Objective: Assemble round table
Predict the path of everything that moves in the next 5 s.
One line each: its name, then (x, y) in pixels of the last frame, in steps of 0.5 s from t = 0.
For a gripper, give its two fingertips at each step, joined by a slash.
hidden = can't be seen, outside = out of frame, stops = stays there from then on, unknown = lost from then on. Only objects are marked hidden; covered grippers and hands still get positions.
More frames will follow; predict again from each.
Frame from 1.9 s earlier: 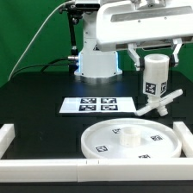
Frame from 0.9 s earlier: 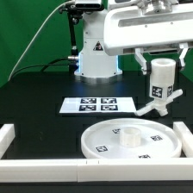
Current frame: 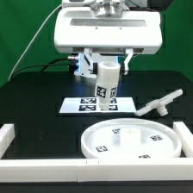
white cylindrical table leg: (107, 85) (110, 92) (117, 99) (124, 101) (130, 106) (133, 112) (132, 116) (131, 116) stops
gripper: (91, 72)/(113, 73) (103, 86)/(125, 86) (108, 88)/(130, 87) (112, 89)/(134, 88) (123, 97)/(145, 95) (123, 103)/(145, 102) (122, 107)/(144, 106) (119, 108)/(146, 106) (117, 110)/(151, 107) (122, 102)/(157, 95) (119, 111)/(153, 102)

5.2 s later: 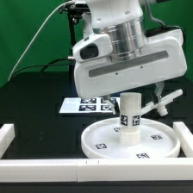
gripper: (120, 112)/(153, 104) (111, 104)/(144, 97) (113, 109)/(144, 102) (115, 113)/(143, 107) (127, 111)/(132, 110) (131, 111)/(131, 111) (123, 102)/(143, 99) (114, 107)/(146, 101) (113, 109)/(145, 103) (118, 108)/(145, 103) (121, 107)/(142, 105)

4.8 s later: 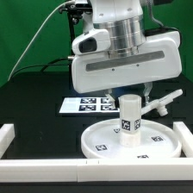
gripper: (120, 107)/(141, 104) (125, 105)/(144, 106) (129, 105)/(147, 108) (116, 105)/(148, 104) (115, 108)/(147, 103) (123, 110)/(143, 106) (121, 109)/(143, 108) (120, 108)/(136, 110) (118, 108)/(139, 111) (119, 107)/(153, 106) (121, 113)/(150, 107)

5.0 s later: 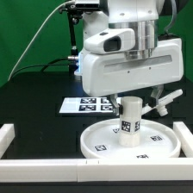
gripper: (121, 113)/(150, 107) (126, 113)/(144, 109) (121, 113)/(142, 112) (120, 112)/(136, 114) (122, 111)/(132, 115) (120, 110)/(149, 112) (117, 111)/(151, 108) (115, 115)/(145, 109) (121, 114)/(140, 110) (119, 113)/(140, 113) (122, 111)/(136, 114)

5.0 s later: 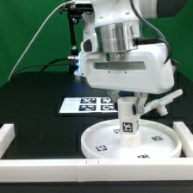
gripper: (122, 111)/(136, 114) (125, 110)/(135, 114) (118, 110)/(148, 110) (117, 113)/(149, 108) (119, 114)/(145, 106) (124, 117)/(138, 111) (122, 116)/(141, 113) (120, 115)/(141, 115) (121, 114)/(140, 116) (122, 114)/(139, 116) (123, 96)/(151, 99)

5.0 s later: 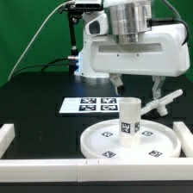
gripper: (123, 96)/(151, 99) (124, 96)/(152, 99) (145, 78)/(176, 80) (146, 80)/(177, 80) (156, 83)/(186, 82) (151, 87)/(180, 86) (148, 89)/(177, 87) (137, 94)/(164, 92) (131, 97)/(157, 94) (147, 78)/(173, 71) (150, 72)/(176, 63)

